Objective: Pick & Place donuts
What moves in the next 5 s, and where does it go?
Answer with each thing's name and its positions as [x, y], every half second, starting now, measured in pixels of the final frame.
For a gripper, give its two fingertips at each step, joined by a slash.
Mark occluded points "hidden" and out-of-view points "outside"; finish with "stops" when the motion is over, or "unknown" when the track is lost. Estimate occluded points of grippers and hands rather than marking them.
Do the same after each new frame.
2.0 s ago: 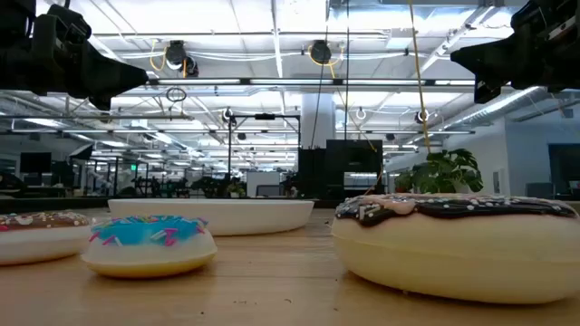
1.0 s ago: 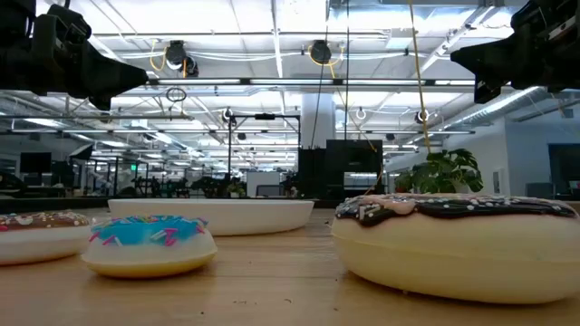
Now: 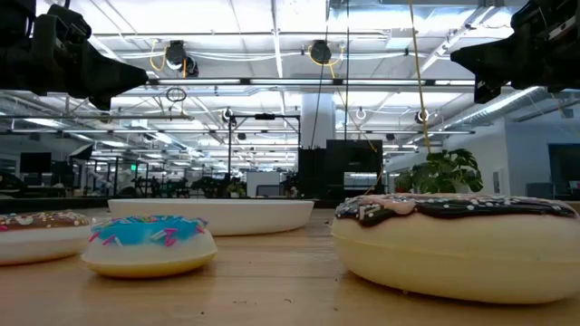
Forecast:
robot's left gripper: [151, 79]/[149, 75] [151, 79]/[149, 75] [151, 78]/[149, 75] [151, 79]/[149, 75] [151, 79]/[149, 75] [151, 79]/[149, 75] [150, 73]/[148, 70] [150, 38]/[147, 34] [159, 14]/[157, 11] [88, 43]/[83, 38] [51, 124]/outside
robot's right gripper: [458, 84]/[458, 84] [458, 84]/[458, 84] [458, 83]/[458, 83] [458, 83]/[458, 83] [458, 83]/[458, 83] [458, 84]/[458, 84] [458, 78]/[458, 78] [459, 89]/[459, 89] [457, 107]/[457, 107] [454, 75]/[454, 75] [454, 76]/[454, 76]

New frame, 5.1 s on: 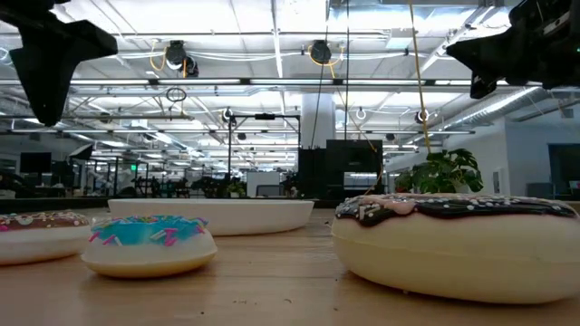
small donut with bright pink icing: hidden hidden hidden hidden hidden hidden hidden hidden [31, 180] [105, 186] [179, 191]
robot's left gripper: [50, 132]/outside [6, 148]/outside outside outside outside outside outside outside [76, 143]/[74, 143] [224, 168]/[222, 168] [217, 201]/[213, 202]

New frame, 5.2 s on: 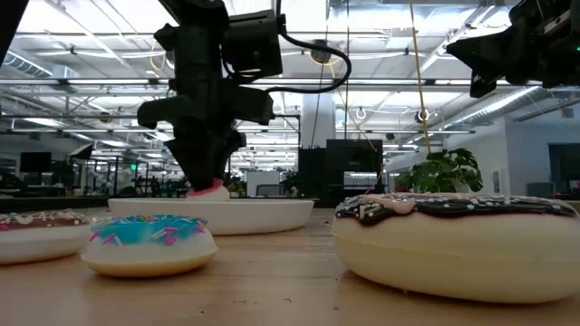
small donut with bright pink icing: [208, 193] [217, 189] [218, 188] [218, 187] [222, 186] [230, 184] [237, 183] [241, 181] [245, 180] [256, 189] [269, 200]
robot's left gripper: [219, 204]/[211, 205] [242, 193]/[227, 197] [243, 188]/[214, 198] [232, 193]/[231, 193] [245, 191]/[228, 194] [246, 187]/[234, 196] [244, 183]/[242, 189] [239, 181]/[236, 187] [250, 177]/[250, 184] [253, 182]/[254, 188] [258, 180]/[258, 185]
robot's right gripper: [454, 76]/[454, 76] [454, 76]/[454, 76] [454, 77]/[454, 77] [454, 77]/[454, 77] [454, 76]/[454, 76] [438, 79]/[438, 79] [382, 98]/[382, 98] [280, 142]/[280, 142] [248, 162]/[248, 162] [249, 174]/[249, 174] [253, 185]/[253, 185]

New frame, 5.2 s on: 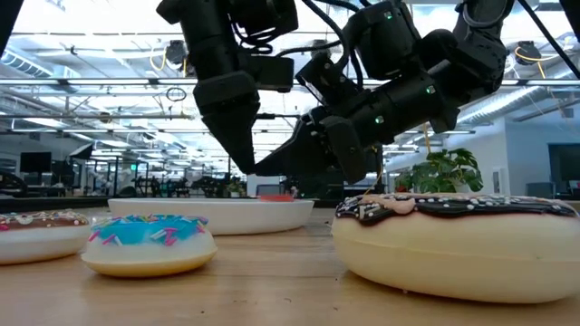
robot's left gripper: [259, 171]/[259, 174] [243, 108]/[237, 106] [180, 68]/[166, 51] [153, 59]/[117, 29] [105, 93]/[32, 49] outside outside outside outside outside outside
robot's right gripper: [254, 186]/[254, 186] [303, 91]/[303, 91] [423, 37]/[423, 37] [463, 7]/[463, 7] [487, 15]/[487, 15] [477, 19]/[477, 19] [476, 8]/[476, 8] outside [476, 7]/[476, 7] [476, 8]/[476, 8] [475, 12]/[475, 12]

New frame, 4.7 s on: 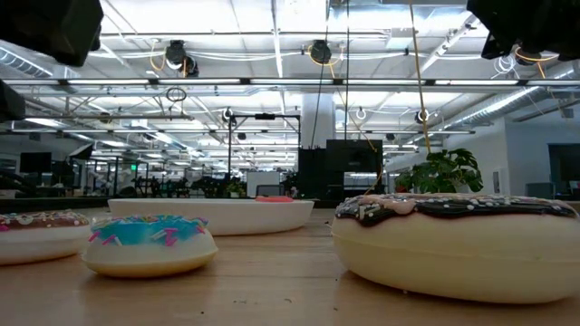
small donut with pale pink icing: hidden hidden hidden [77, 89] [197, 180] [207, 206] stops
robot's left gripper: outside outside outside [150, 87]/[150, 86] [202, 202]/[201, 203] [213, 184]/[215, 187] [198, 124]/[194, 117] [178, 55]/[177, 53] [144, 32]/[118, 3] [53, 105]/outside [62, 147]/outside

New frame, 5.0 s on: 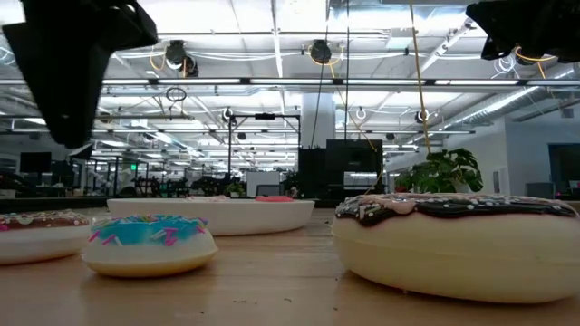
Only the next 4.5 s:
small donut with brown icing and sprinkles: [29, 237] [30, 237] [31, 236] [16, 242] [99, 65] [179, 112] [155, 169] [145, 205] hidden hidden
robot's left gripper: [62, 147]/outside [18, 212]/outside [30, 243]/outside outside [99, 78]/[96, 77] [177, 122]/[176, 122] [137, 204]/[135, 204] [142, 210]/[141, 210] [149, 209]/[133, 213] [160, 152]/[137, 146]

